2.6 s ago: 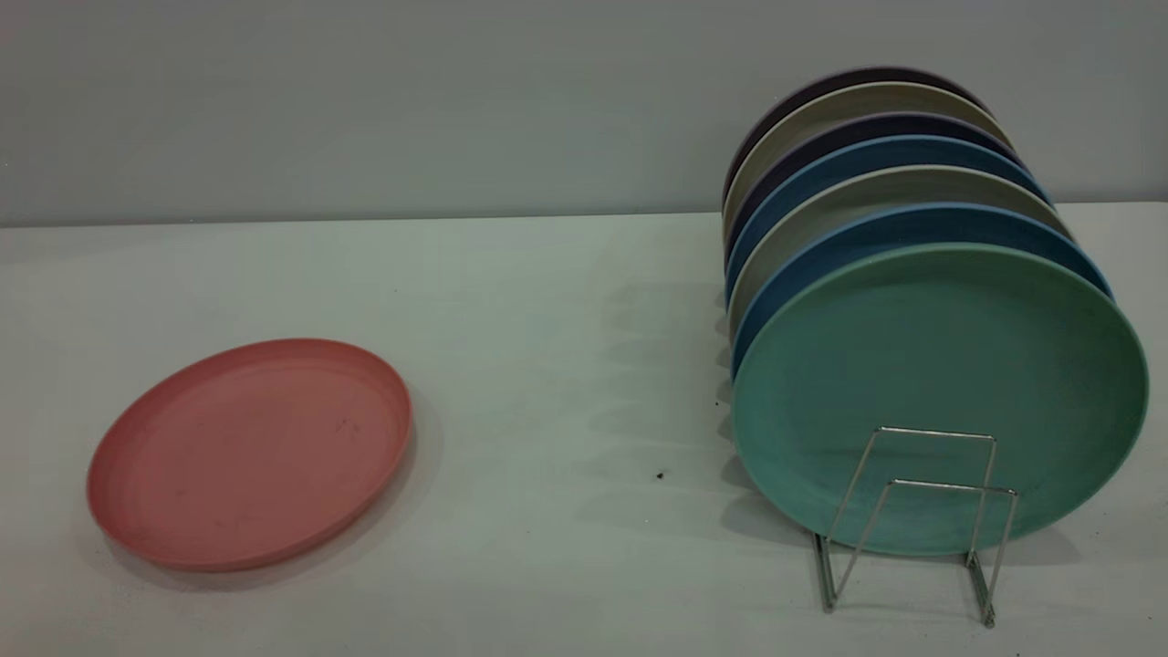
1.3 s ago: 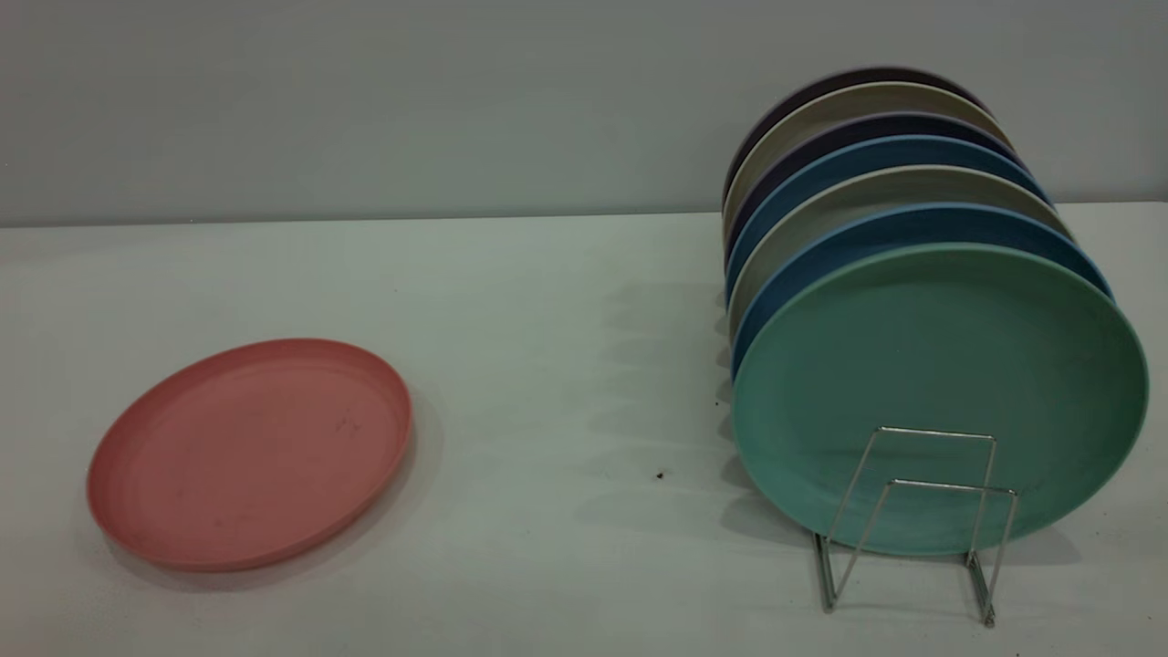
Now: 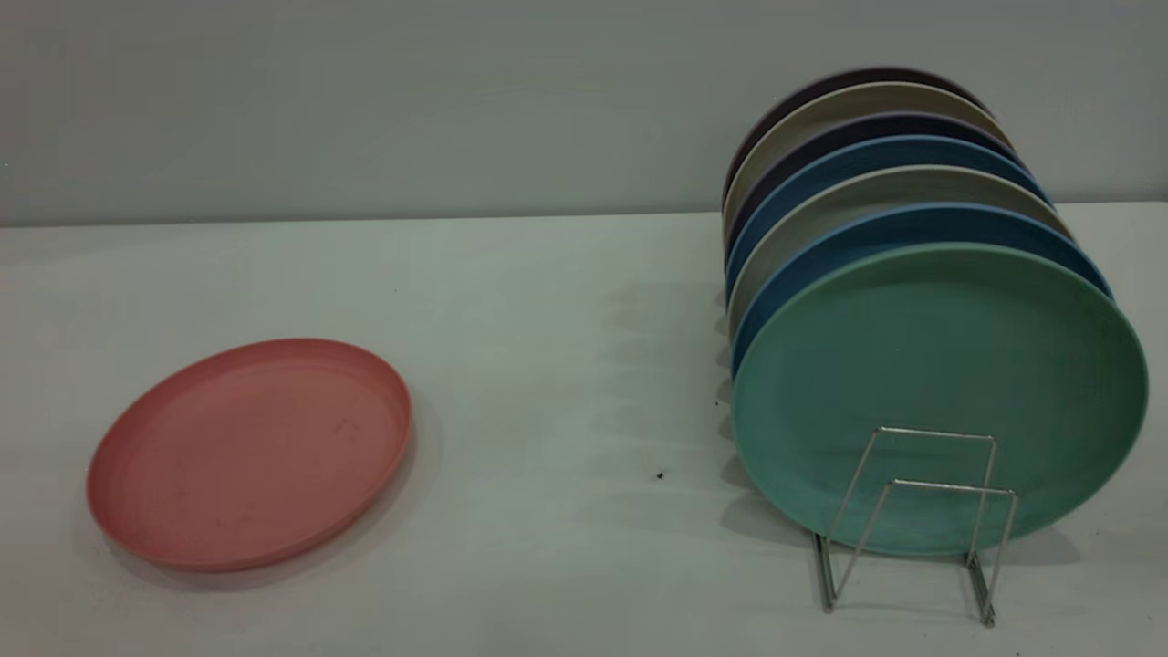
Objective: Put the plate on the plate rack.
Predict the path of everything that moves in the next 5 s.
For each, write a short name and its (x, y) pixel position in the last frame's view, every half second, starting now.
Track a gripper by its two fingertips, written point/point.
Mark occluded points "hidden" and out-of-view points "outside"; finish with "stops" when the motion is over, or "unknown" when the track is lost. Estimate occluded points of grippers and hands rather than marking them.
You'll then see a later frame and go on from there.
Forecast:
pink plate: (250, 453) (250, 453) (250, 453) (250, 453) (250, 453) (250, 453) (251, 453) (255, 455) (257, 458) (277, 425) (300, 398)
robot's left gripper: outside outside outside outside outside/(70, 407) (42, 442)/(109, 435) (95, 464)/(155, 458) (122, 462)/(162, 458) (132, 453)/(153, 453) (174, 315)/(177, 316) (220, 260)/(222, 261)
robot's right gripper: outside outside outside (1149, 230)/outside (1022, 232)/(1058, 231) (985, 221)/(1020, 222) (982, 210)/(1017, 211) (981, 201)/(1016, 202) (981, 199)/(1016, 200) (955, 196)/(987, 195) (846, 169)/(870, 168)

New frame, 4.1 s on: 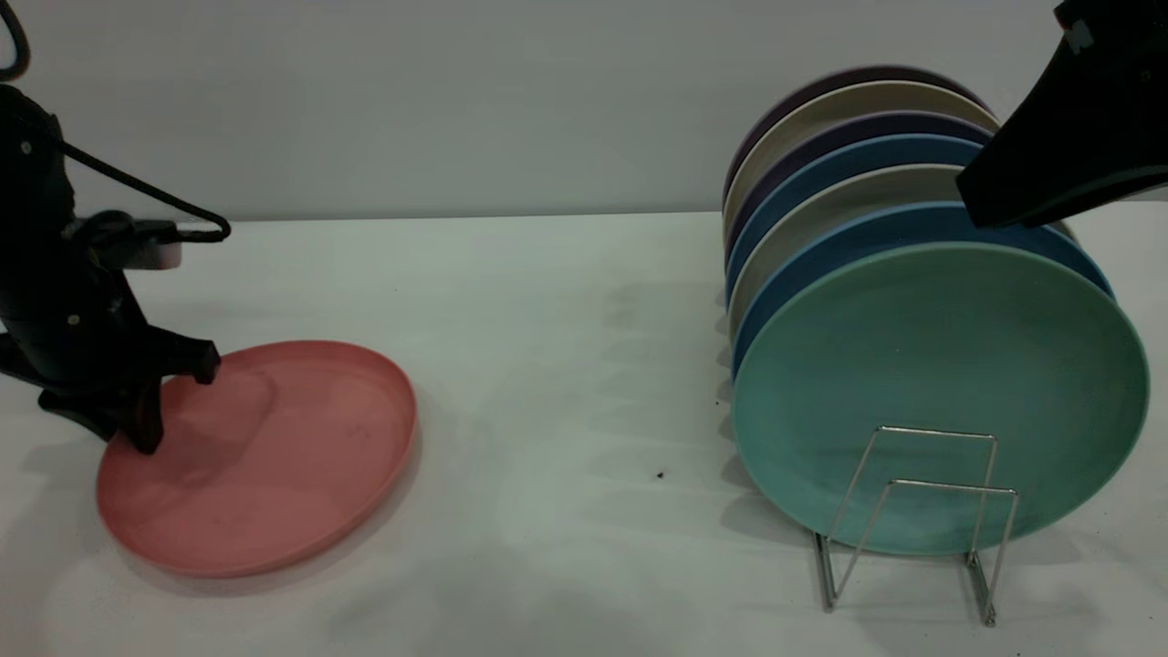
pink plate: (257, 458) (284, 415) (301, 412) (369, 430) (441, 435) (476, 439) (482, 438) (484, 437) (534, 450) (585, 464) (745, 417)
robot's left gripper: (136, 442)/(148, 442) (191, 288)/(193, 289) (229, 266)/(231, 267) (314, 258)/(315, 260) (411, 241)/(412, 243) (430, 232)/(431, 234) (433, 236)/(434, 238) (431, 240)/(432, 242) (362, 241)/(402, 321) (102, 129)/(188, 186) outside/(17, 145)
robot's right gripper: (981, 202)/(1016, 203) (930, 201)/(959, 200) (810, 173)/(832, 169) (721, 252)/(746, 235) (703, 303)/(739, 277) (686, 330)/(723, 305) (604, 398)/(641, 368) (613, 390)/(621, 383) (631, 405)/(639, 398) (697, 410)/(704, 402) (850, 345)/(855, 335)

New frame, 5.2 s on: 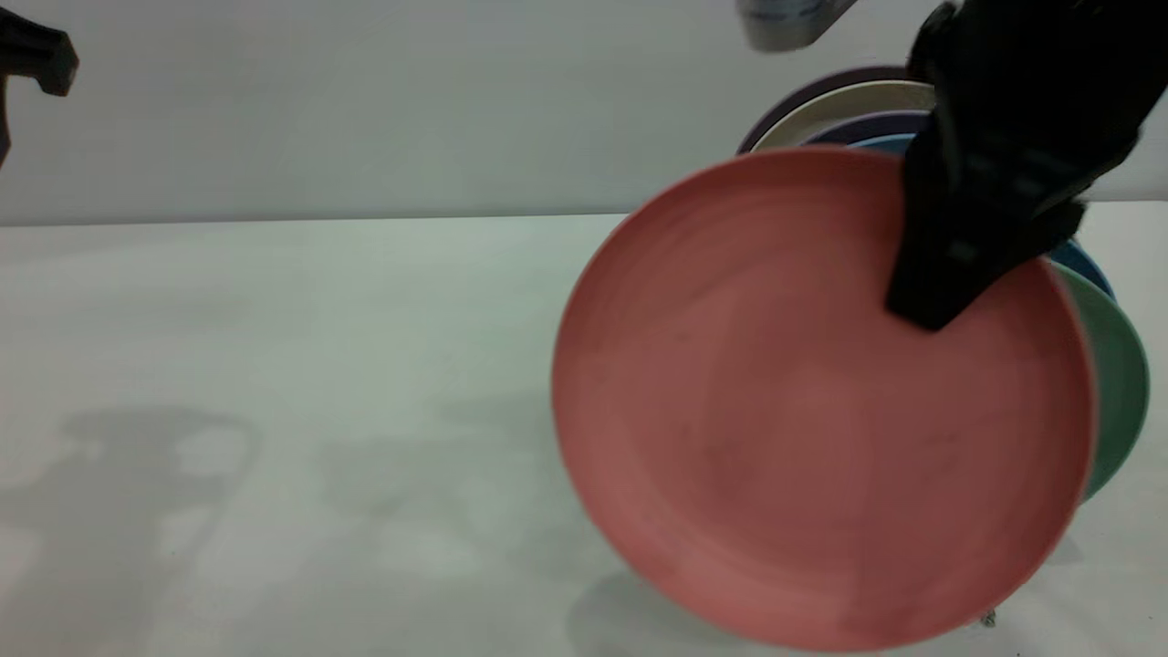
pink plate: (825, 400) (944, 324) (960, 265) (1002, 254) (968, 301) (952, 349) (936, 423) (927, 457) (938, 458) stops
robot's left gripper: outside outside/(22, 257) outside/(25, 262) outside/(26, 262) outside/(32, 263) outside/(32, 263) outside/(33, 263) outside/(34, 262) outside/(34, 262) outside/(13, 222) outside
robot's right gripper: (917, 305)/(922, 294) (1036, 216)/(1040, 200) (1047, 147)/(1048, 126) (1084, 138)/(1085, 117) (1070, 199)/(1072, 178) (1022, 260)/(1023, 241) (991, 325)/(993, 308) (986, 373)/(990, 346) (992, 381)/(1008, 313) (1074, 145)/(1122, 75) outside

